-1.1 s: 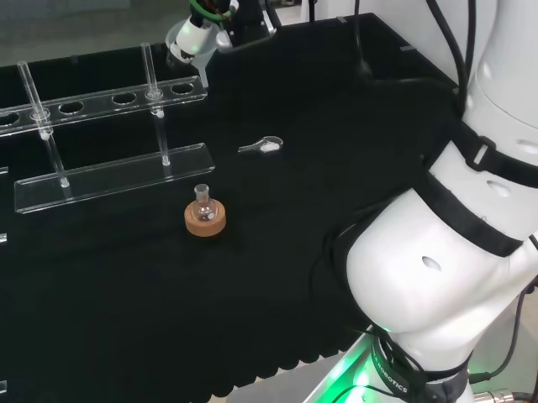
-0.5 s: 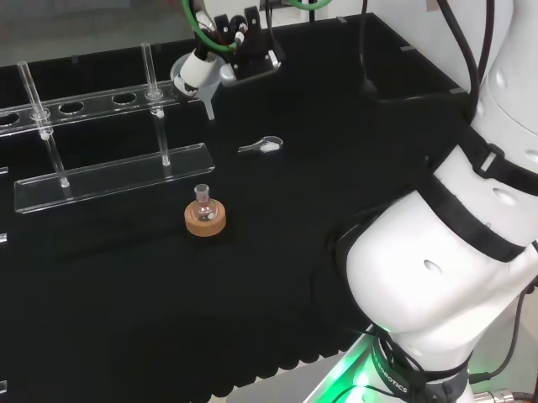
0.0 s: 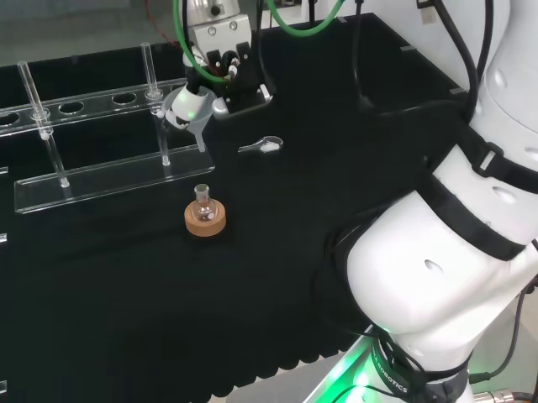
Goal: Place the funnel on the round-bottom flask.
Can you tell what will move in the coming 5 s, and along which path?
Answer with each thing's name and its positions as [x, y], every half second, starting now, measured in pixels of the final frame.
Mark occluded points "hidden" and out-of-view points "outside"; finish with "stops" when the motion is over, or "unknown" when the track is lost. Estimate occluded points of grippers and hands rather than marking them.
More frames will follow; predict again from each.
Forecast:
translucent plastic funnel: [190, 114] [188, 130] [191, 138] [195, 150] [194, 153] [193, 156] [195, 160] [196, 164] [195, 168] [197, 170] [198, 173]
robot's hand: [184, 112] [182, 127] [184, 134] [188, 148] [186, 150] [186, 153] [187, 159] [188, 160] [186, 166] [190, 171] [190, 172]

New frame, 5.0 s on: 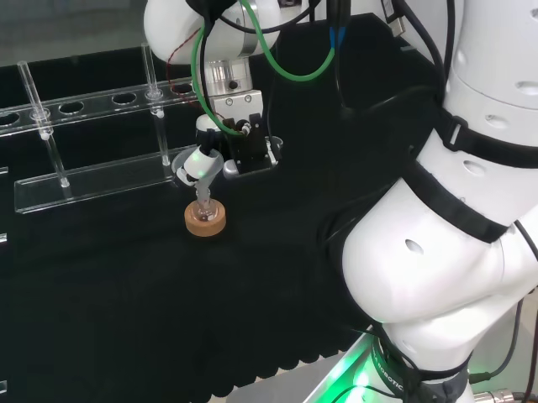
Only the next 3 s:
robot's hand: [190, 172] [190, 167] [181, 171] [182, 173] [193, 174] [197, 173] [183, 148]

